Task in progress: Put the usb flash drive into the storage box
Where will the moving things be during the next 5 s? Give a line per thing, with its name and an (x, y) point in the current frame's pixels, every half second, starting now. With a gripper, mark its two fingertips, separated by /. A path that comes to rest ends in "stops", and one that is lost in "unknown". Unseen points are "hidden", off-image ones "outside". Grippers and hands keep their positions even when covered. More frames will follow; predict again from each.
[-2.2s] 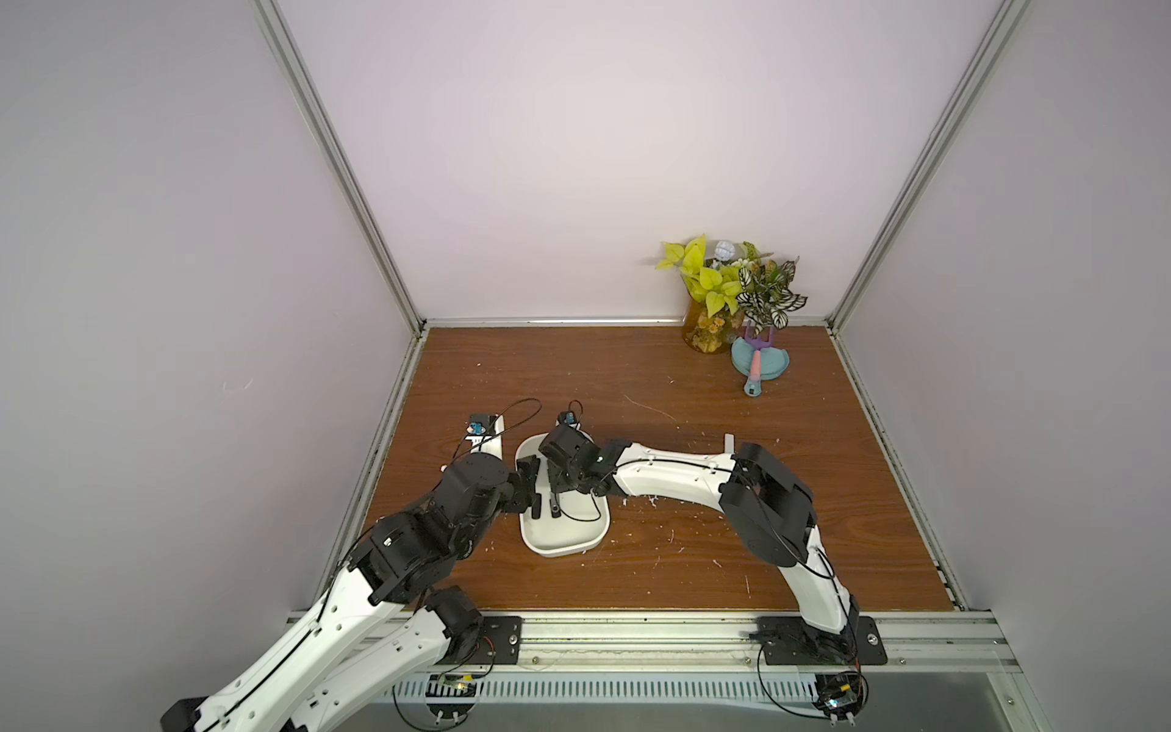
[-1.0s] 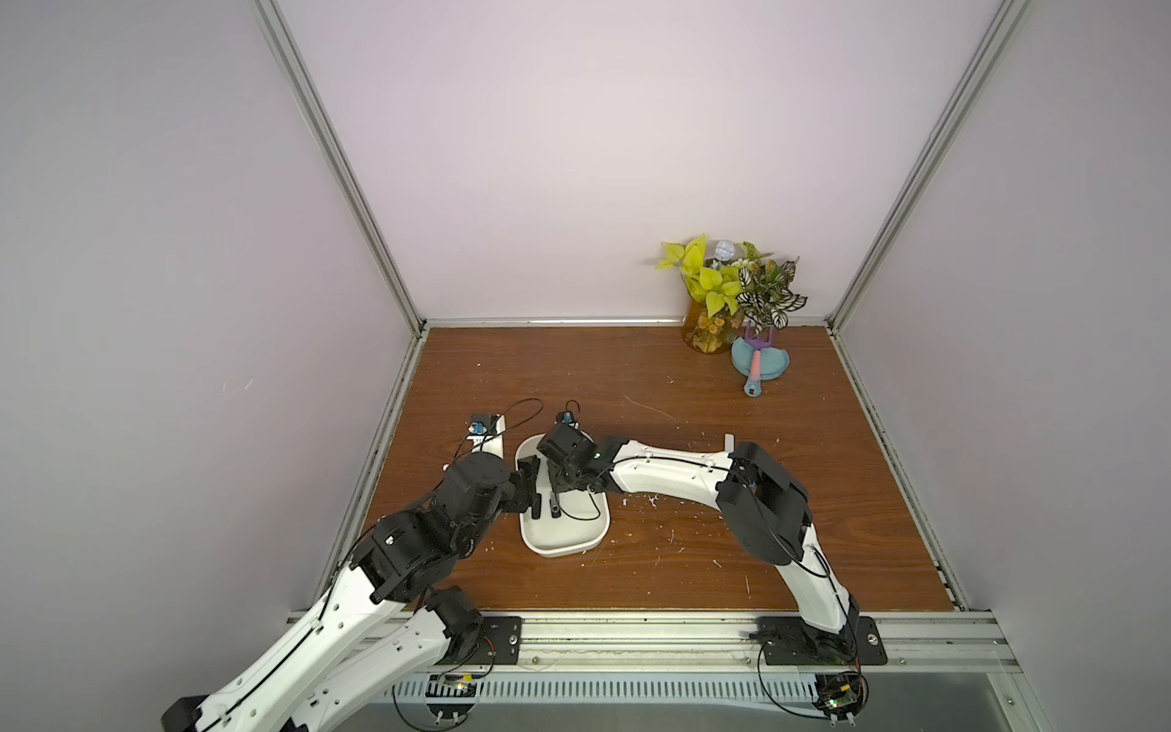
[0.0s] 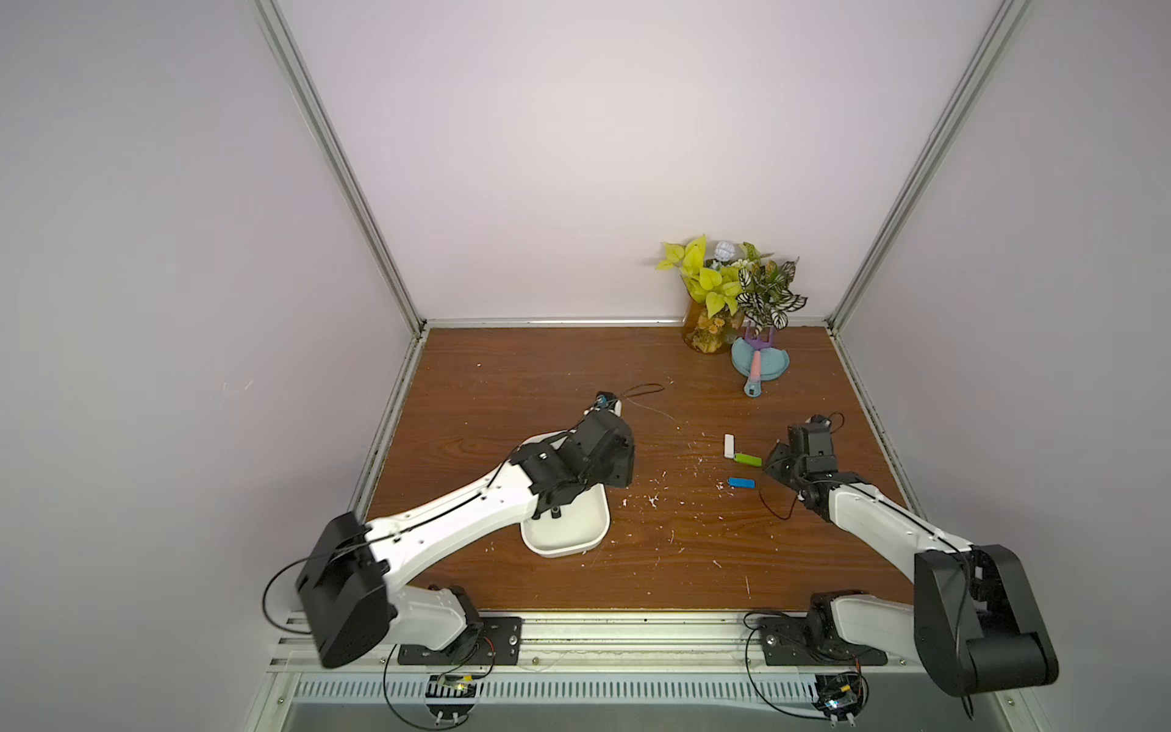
robot's left gripper: (604, 452)/(632, 455) (704, 428)/(728, 431) (720, 445)/(743, 450) (719, 442)/(737, 446) (717, 445)/(722, 447) (708, 452)/(713, 454) (678, 438)/(682, 440) (584, 484)/(587, 484) (573, 506)/(576, 505) (575, 504)/(582, 503) (569, 500)/(587, 497)
robot's right gripper: (775, 456)/(789, 464) (797, 449)/(811, 460) (792, 448)/(805, 458) (786, 445)/(799, 456) (783, 446)/(796, 456) (781, 445)/(794, 455) (780, 445)/(793, 455) (775, 445)/(788, 455) (772, 447)/(785, 456) stops

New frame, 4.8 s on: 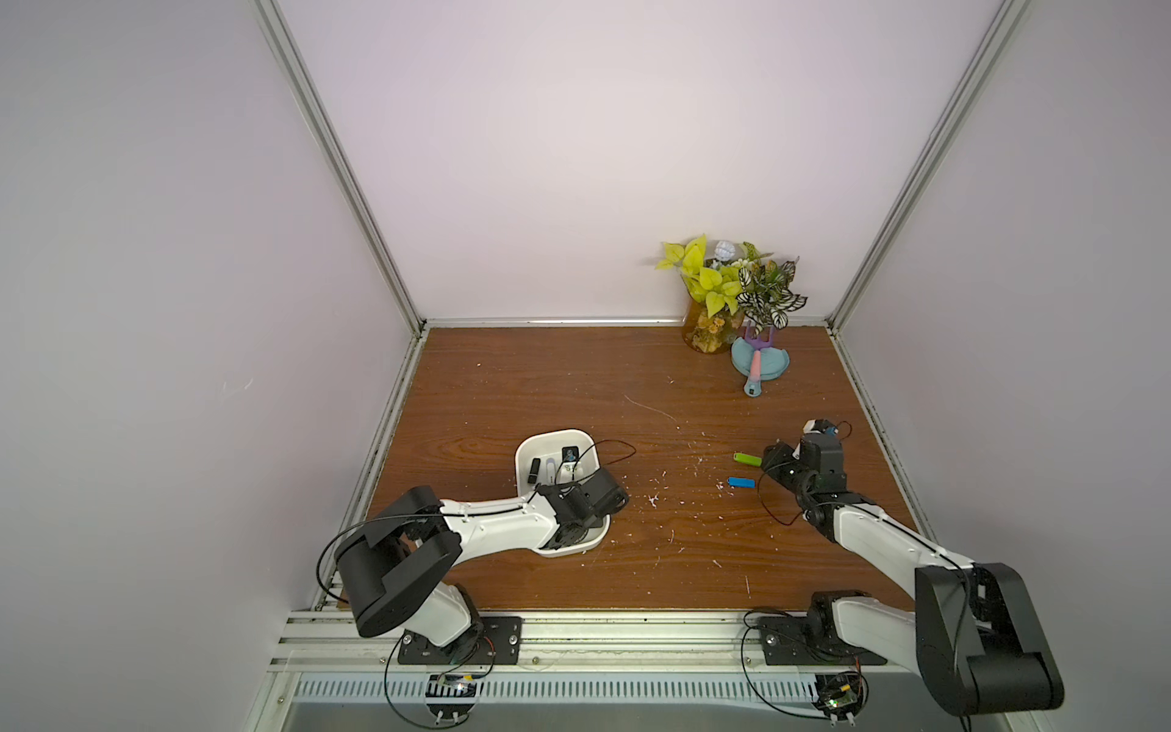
green usb flash drive: (747, 459) (747, 459) (747, 459) (747, 459) hidden hidden hidden hidden (571, 463) hidden hidden
robot's left gripper: (573, 503)/(583, 501) (570, 475)/(594, 472) (557, 475)/(586, 478) (551, 476)/(582, 481) (551, 477)/(582, 481) (550, 476)/(581, 481) (550, 476)/(581, 481) (541, 470)/(573, 473) (520, 467)/(553, 467) stops
robot's right gripper: (766, 449)/(779, 458) (766, 449)/(780, 459) (753, 452)/(772, 461) (744, 445)/(762, 451) (730, 468)/(748, 473) (736, 461)/(754, 466) (738, 461)/(745, 463) (684, 435)/(690, 435) (568, 472)/(575, 470) stops

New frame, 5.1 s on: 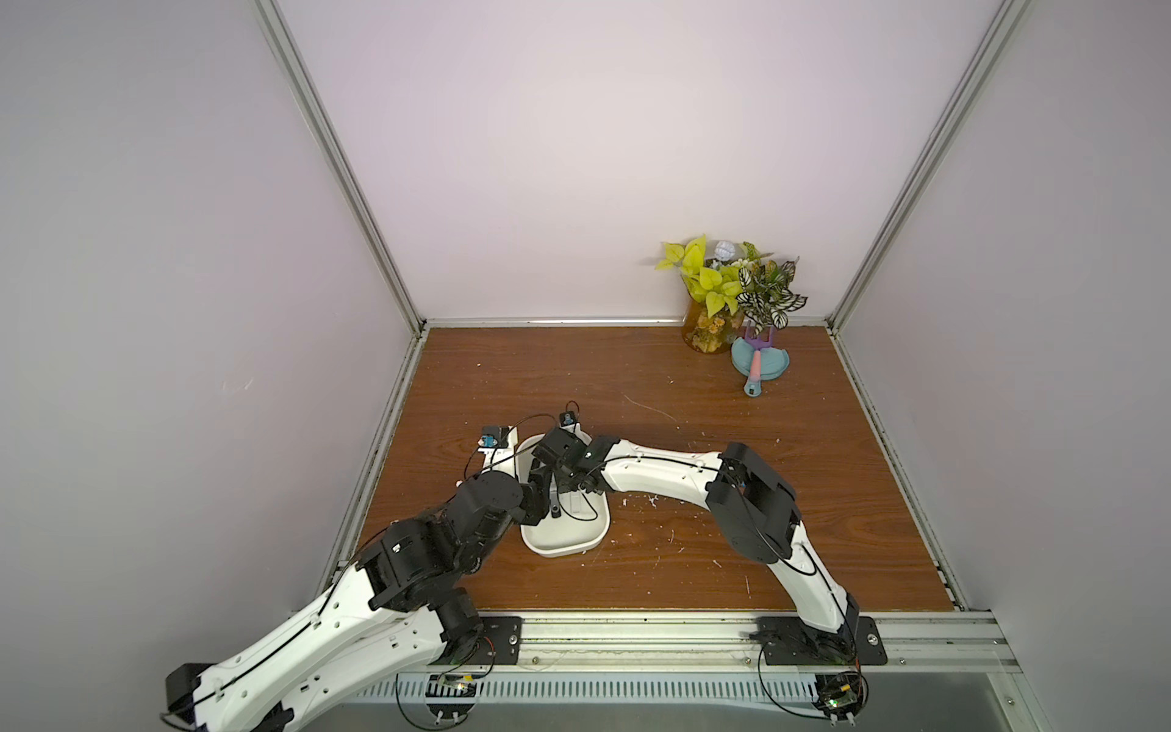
robot's left gripper: (518, 469)/(551, 469) (520, 469)/(553, 469) (521, 469)/(554, 470) (521, 469)/(554, 469) (544, 473)/(575, 476) (679, 482)/(703, 501) (742, 467)/(757, 489) (739, 477)/(750, 494) (735, 479)/(742, 489) (740, 480)/(746, 489) (745, 478)/(751, 487)
robot's right gripper: (572, 467)/(579, 465) (575, 467)/(584, 465) (573, 467)/(585, 465) (571, 445)/(584, 443) (721, 407)/(736, 411) (789, 454)/(800, 464) (794, 445)/(805, 456) (791, 445)/(802, 456) stops

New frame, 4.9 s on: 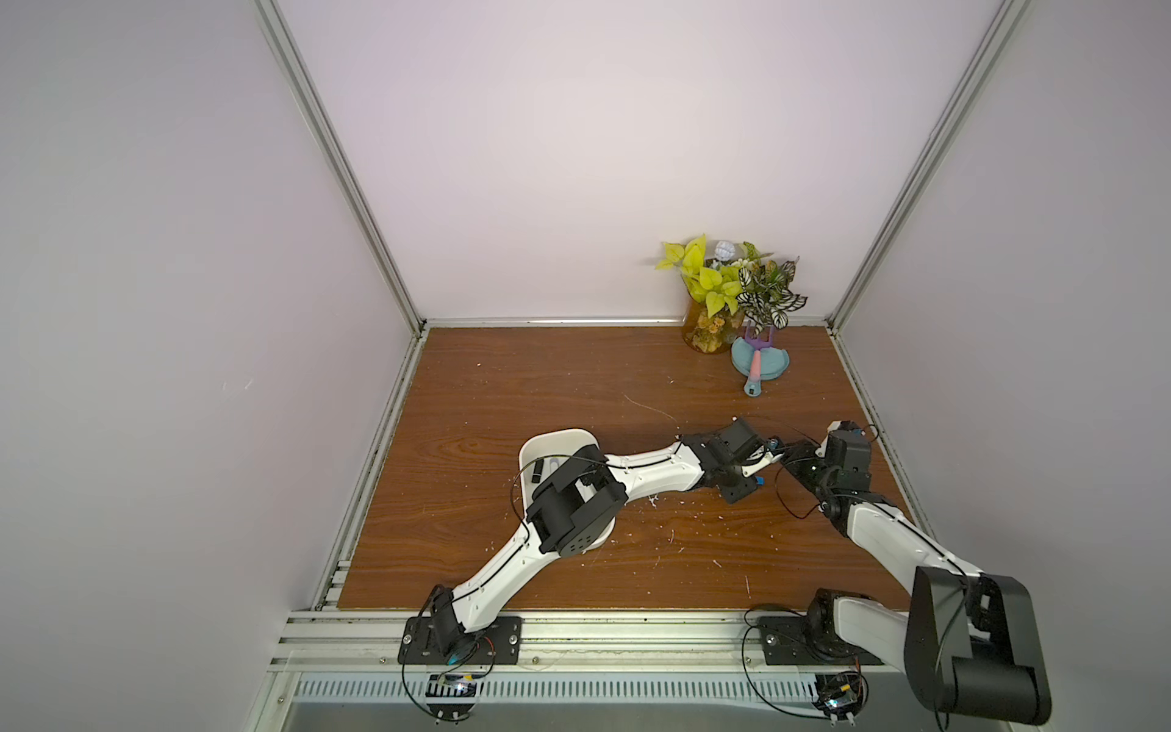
blue usb flash drive: (754, 479) hidden hidden hidden hidden hidden hidden hidden hidden hidden (595, 487)
robot's left gripper: (745, 477)/(751, 487) (746, 482)/(748, 485) (723, 492)/(725, 494) (686, 470)/(688, 471) (587, 482)/(590, 482) (596, 492)/(599, 492) (598, 497)/(600, 497) (593, 496)/(595, 495) (591, 490)/(604, 487) (567, 458)/(593, 451) (451, 464)/(494, 442)
robot's right gripper: (785, 445)/(795, 456) (785, 445)/(795, 456) (785, 443)/(795, 454) (783, 443)/(793, 453) (779, 446)/(789, 456) (778, 449)/(788, 460) (777, 449)/(787, 460) (775, 450)/(786, 460) (773, 450)/(784, 460) (766, 450)/(778, 461) (767, 429)/(791, 440)

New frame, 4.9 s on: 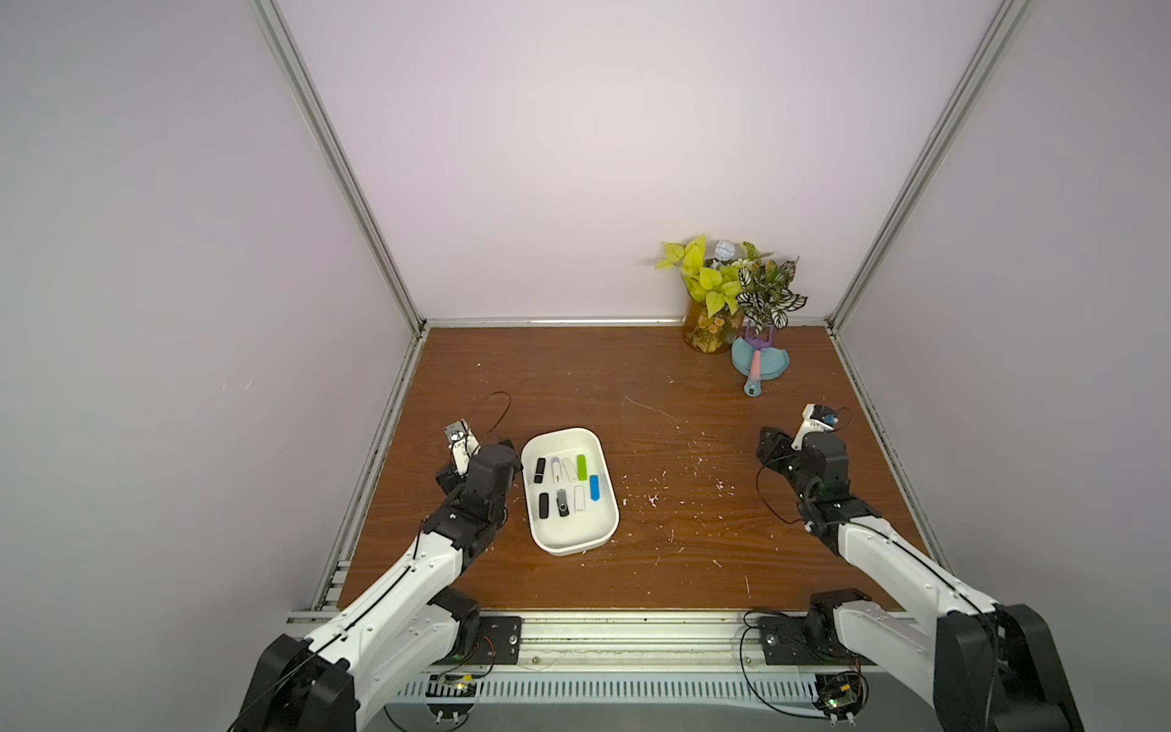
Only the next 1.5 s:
robot's left gripper: (457, 463)/(499, 440) (438, 454)/(483, 439) (446, 438)/(491, 428) (449, 431)/(494, 422)
robot's right gripper: (763, 429)/(785, 439) (797, 448)/(837, 462) (796, 436)/(835, 447) (775, 422)/(821, 431)

